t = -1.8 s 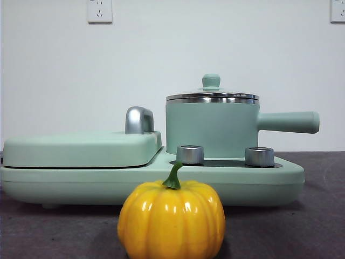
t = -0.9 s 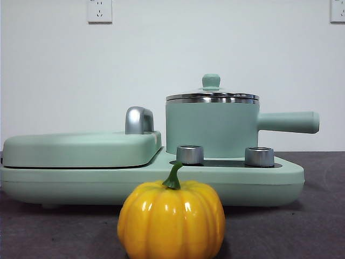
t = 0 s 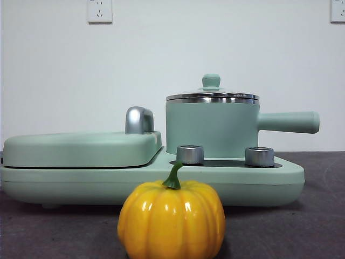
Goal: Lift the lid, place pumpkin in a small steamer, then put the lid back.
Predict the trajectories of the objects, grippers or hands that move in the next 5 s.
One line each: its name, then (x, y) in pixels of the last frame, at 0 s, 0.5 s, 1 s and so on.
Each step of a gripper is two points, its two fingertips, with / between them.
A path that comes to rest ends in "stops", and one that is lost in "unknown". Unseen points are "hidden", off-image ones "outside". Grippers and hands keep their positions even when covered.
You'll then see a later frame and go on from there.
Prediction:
glass lid with green knob: (212, 92) (212, 92) (212, 92) (212, 92) (212, 92) (212, 92) (212, 92) (212, 92) (212, 91) (211, 82) (198, 55)
left gripper: outside (99, 28)/(129, 0) (134, 38)/(169, 8) (181, 60)/(219, 39) (197, 79)/(236, 68) (200, 86)/(234, 78) (200, 88)/(231, 83) (203, 88)/(225, 86) (204, 87)/(224, 86) (203, 77)/(222, 75) (190, 46)/(209, 43)

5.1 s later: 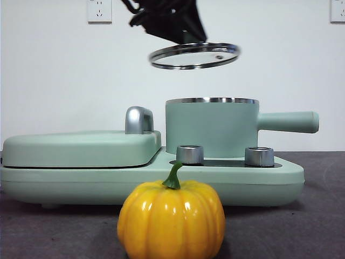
glass lid with green knob: (194, 52) (148, 53) (112, 58) (92, 60) (89, 60) stops
small orange pumpkin: (171, 220) (171, 220) (171, 220) (171, 220) (170, 220) (169, 221) (169, 184) (180, 62) (207, 80) hidden hidden
left gripper: (186, 44)/(205, 40) (140, 44)/(159, 43) (106, 50)/(124, 50) (86, 53)/(104, 53) (84, 53)/(102, 53) stops
right gripper: outside (257, 1)/(290, 29) (166, 49)/(226, 84) (119, 126)/(200, 147) (112, 179)/(201, 183) (117, 220)/(204, 207) (122, 202)/(205, 186) (148, 64)/(208, 73) (183, 85)/(229, 89) (190, 128)/(231, 129) (187, 139)/(230, 139)

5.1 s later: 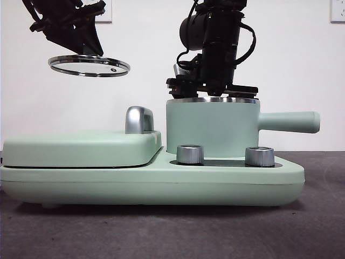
glass lid with green knob: (89, 62) (89, 62) (89, 62) (115, 62) (150, 57) (175, 49) (202, 59) (210, 71) (212, 83) (212, 91) (212, 92)
left gripper: (84, 55)/(102, 55) (84, 55)/(102, 55) (84, 55)/(102, 55) (109, 55)/(128, 55) (143, 49)/(164, 48) (167, 41)/(189, 39) (193, 51)/(215, 46) (200, 64)/(221, 59) (203, 76)/(224, 72) (204, 86)/(224, 84) (205, 87)/(225, 85)
right gripper: (187, 140)/(230, 139) (181, 139)/(233, 139) (211, 61)/(262, 61) outside outside outside outside outside outside outside outside

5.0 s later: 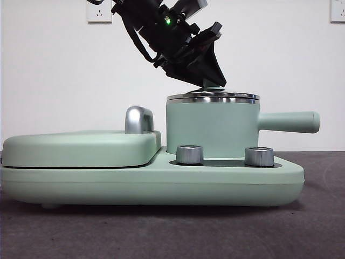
left gripper: (205, 87)/(225, 85) (204, 88)/(228, 84) (188, 72)/(220, 64) (151, 30)/(185, 13) outside outside outside outside outside outside outside

